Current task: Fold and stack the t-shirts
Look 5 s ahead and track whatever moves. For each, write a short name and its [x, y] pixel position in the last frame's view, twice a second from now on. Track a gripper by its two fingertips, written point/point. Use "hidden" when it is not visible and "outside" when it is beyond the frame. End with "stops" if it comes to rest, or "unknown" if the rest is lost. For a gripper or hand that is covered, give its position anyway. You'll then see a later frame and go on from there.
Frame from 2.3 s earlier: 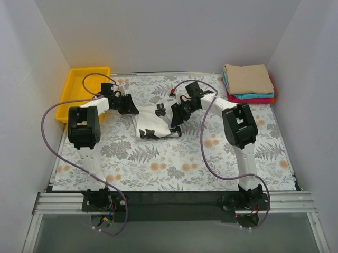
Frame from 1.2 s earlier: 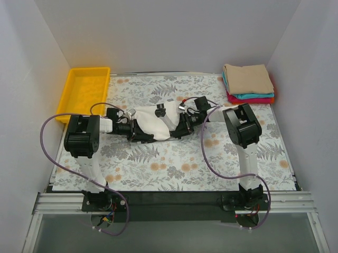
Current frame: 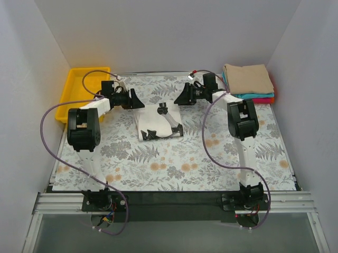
white t-shirt with black print: [158, 121] [158, 121] [158, 121] [160, 122] [163, 121] [166, 121] [168, 120] [176, 114] [194, 102] [213, 92] [225, 83]
robot's left gripper: [140, 106]/[145, 106] [170, 121]/[175, 131] [175, 132]/[177, 139] [178, 134]/[178, 136] [183, 128]/[183, 130] [184, 129]/[185, 130] [185, 128]/[185, 129] [183, 120]/[189, 131] [166, 110]/[175, 119] [164, 115]/[173, 124] [163, 116]/[173, 126]
robot's right gripper: [174, 102]/[177, 104] [189, 106]/[198, 107] [197, 115]/[206, 120] [192, 119]/[199, 127] [180, 120]/[186, 128] [176, 113]/[181, 120] [172, 115]/[177, 121] [183, 113]/[183, 113] [206, 97]/[206, 97] [220, 82]/[221, 81] [232, 68]/[232, 68]

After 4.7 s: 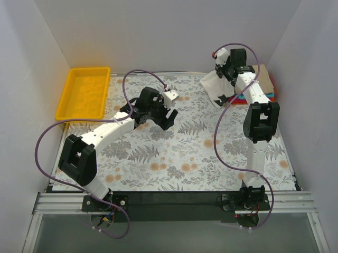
white t-shirt with black print: [221, 87] [227, 80] [230, 71] [233, 68] [242, 70] [248, 73] [251, 75] stops
robot's left gripper: [164, 114]/[173, 124] [163, 116]/[173, 126] [163, 116]/[173, 126] [163, 116]/[173, 126] [164, 117]/[173, 127] [164, 119]/[173, 129] [164, 119]/[174, 128] [165, 119]/[174, 129] [162, 122]/[172, 131] stops
robot's right gripper: [228, 75]/[229, 74] [232, 66]/[232, 65] [237, 56]/[237, 56] [241, 54]/[242, 54] [258, 58]/[259, 57] [257, 70]/[257, 70] [256, 70]/[267, 63] [256, 52]/[263, 49] [237, 86]/[239, 85] [245, 67]/[255, 66] [254, 63]/[258, 64]

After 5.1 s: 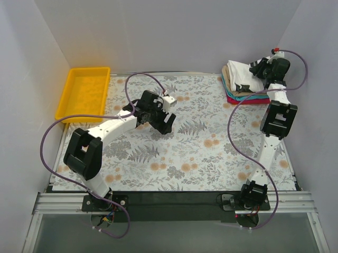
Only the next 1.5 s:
robot's left gripper: [161, 122]/[171, 131] [160, 120]/[171, 128] [140, 104]/[155, 106] [128, 129]/[144, 133]
robot's right gripper: [254, 68]/[258, 69] [249, 66]/[265, 66] [232, 55]/[252, 45] [220, 135]/[234, 126]

